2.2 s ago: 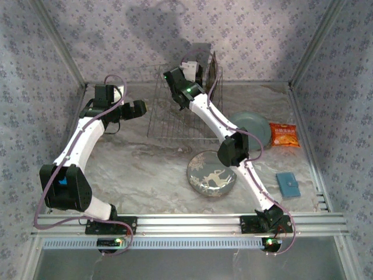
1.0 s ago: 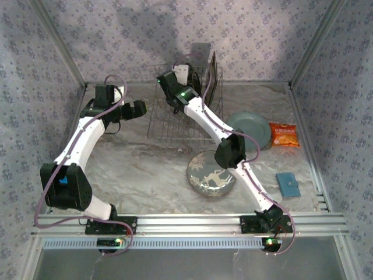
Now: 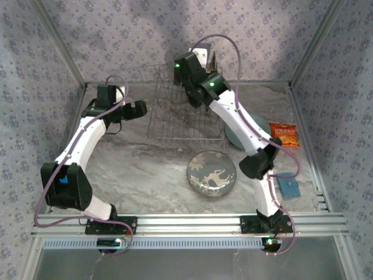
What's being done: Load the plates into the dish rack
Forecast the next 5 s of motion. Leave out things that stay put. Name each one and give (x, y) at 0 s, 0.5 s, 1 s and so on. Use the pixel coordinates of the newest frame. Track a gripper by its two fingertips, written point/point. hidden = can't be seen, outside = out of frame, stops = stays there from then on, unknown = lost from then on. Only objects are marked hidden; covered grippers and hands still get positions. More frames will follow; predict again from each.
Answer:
robot's left gripper: (126, 114)/(144, 109) (131, 114)/(149, 109) (152, 154)/(168, 148) (171, 171)/(187, 168) (179, 169)/(196, 168) (183, 168)/(200, 167) (183, 170)/(200, 168) (185, 168)/(202, 166) stops
robot's right gripper: (183, 73)/(208, 75) (213, 105)/(236, 109) (228, 144)/(247, 151) (230, 165)/(244, 174) (229, 168)/(241, 177) (228, 166)/(240, 175) (227, 169)/(238, 176) (224, 169)/(234, 175) (225, 170)/(232, 174) (228, 172)/(230, 174) (230, 171)/(231, 171)

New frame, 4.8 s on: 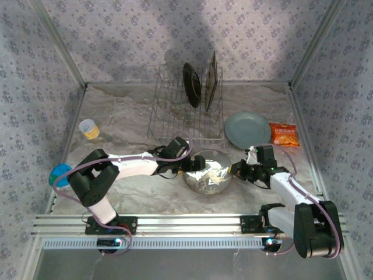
gray reindeer plate: (208, 172) (212, 170) (216, 168) (217, 161) (214, 141) (205, 127) (197, 123) (194, 122) (191, 121) (189, 120) (184, 113)
robot's left gripper: (186, 168)/(203, 165) (189, 165)/(206, 163) (186, 159)/(203, 157) (169, 147)/(185, 143) (166, 138)/(177, 132) (171, 135)/(180, 128) (171, 125)/(176, 119) (171, 121)/(173, 119) (169, 119)/(169, 119) (165, 119)/(165, 119) (159, 118)/(159, 118)
robot's right gripper: (229, 170)/(229, 170) (235, 169)/(235, 169) (239, 165)/(239, 165) (240, 160)/(240, 160) (240, 138)/(240, 138) (229, 121)/(229, 121) (220, 119)/(220, 119) (218, 117)/(219, 117) (217, 116)/(217, 116) (213, 114)/(215, 116) (210, 108)/(220, 116)

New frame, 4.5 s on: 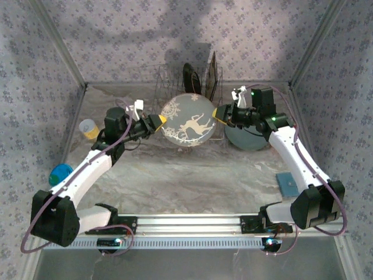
gray reindeer plate: (189, 120) (184, 113) (179, 107) (174, 101) (174, 96) (174, 95) (174, 94) (174, 94) (174, 93) (175, 91) (176, 90)
robot's left gripper: (165, 119)/(165, 119) (159, 118)/(159, 118) (149, 98)/(149, 98) (153, 94)/(153, 94) (152, 90)/(152, 90) (152, 89)/(152, 89) (152, 89)/(152, 89) (152, 89)/(152, 89) (152, 89)/(152, 89) (146, 97)/(154, 90) (128, 94)/(140, 87)
robot's right gripper: (213, 115)/(215, 116) (210, 109)/(219, 116) (213, 95)/(222, 103) (204, 88)/(211, 94) (197, 91)/(205, 98) (188, 93)/(192, 96) (188, 91)/(192, 94) (192, 90)/(193, 91) (193, 90)/(193, 90) (193, 84)/(194, 84) (195, 83)/(196, 84)

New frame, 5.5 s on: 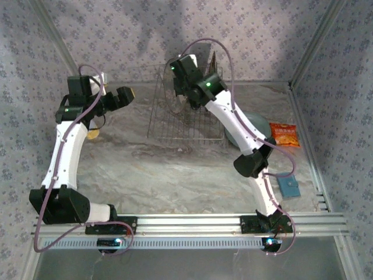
gray reindeer plate: (176, 89) (175, 91) (174, 92) (175, 91) (175, 91) (173, 92) (171, 94) (168, 97) (166, 100) (168, 100) (171, 99)
black round plate: (192, 85) (192, 85) (192, 85) (193, 85) (194, 85) (191, 89) (189, 92) (188, 93) stops
wire dish rack: (186, 105) (186, 105) (186, 105) (188, 105) (189, 105) (188, 110) (188, 113) (188, 115) (187, 117) stops
square patterned plate: (212, 82) (212, 82) (212, 82) (212, 81) (213, 81) (210, 84) (209, 87) (208, 88) stops
robot's left gripper: (115, 102)/(132, 95) (121, 125)/(138, 115) (136, 130)/(152, 125) (147, 131)/(151, 131) (152, 132)/(152, 132) (153, 139)/(153, 139) (151, 149)/(151, 149) (140, 147)/(158, 145) (125, 138)/(147, 133) (120, 138)/(142, 133) (121, 139)/(142, 133)
robot's right gripper: (186, 82)/(187, 82) (181, 83)/(183, 83) (182, 81)/(183, 81) (184, 80)/(185, 80) (185, 81)/(186, 81) (182, 82)/(184, 82) (176, 86)/(177, 85) (174, 88)/(175, 88) (172, 93)/(173, 92) (173, 92)/(174, 92) (177, 88)/(178, 87)

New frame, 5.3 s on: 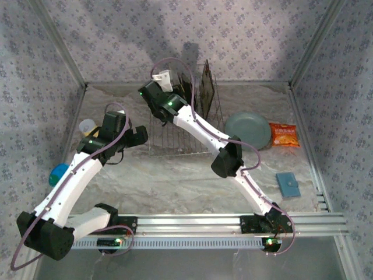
robot's right gripper: (179, 86)/(180, 86) (178, 88)/(179, 88) (177, 93)/(178, 92) (178, 93)/(179, 93) (181, 90)/(182, 90) (182, 87)/(183, 87) (180, 92)/(181, 92) (179, 93)/(180, 93) (179, 98)/(180, 98) (173, 96)/(179, 96) (171, 87)/(184, 87)

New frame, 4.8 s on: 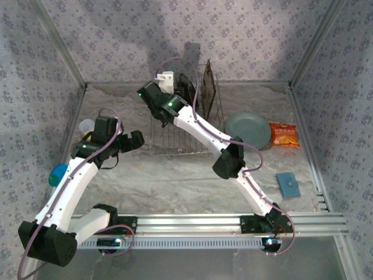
plain teal plate: (248, 131) (248, 131) (248, 131) (248, 131) (248, 131) (248, 131) (248, 131) (248, 131) (247, 129) (245, 125) (241, 120)
robot's left gripper: (119, 146)/(140, 139) (120, 132)/(140, 125) (154, 113)/(175, 114) (171, 111)/(192, 115) (170, 111)/(191, 114) (169, 112)/(190, 115) (167, 112)/(188, 115) stops
robot's right gripper: (172, 89)/(179, 89) (177, 78)/(202, 78) (236, 103)/(257, 116) (253, 139)/(262, 158) (249, 143)/(255, 158) (248, 143)/(252, 156) (247, 144)/(251, 154) (248, 145)/(251, 153) (249, 142)/(251, 149) (249, 141)/(250, 144) (248, 133)/(248, 134)

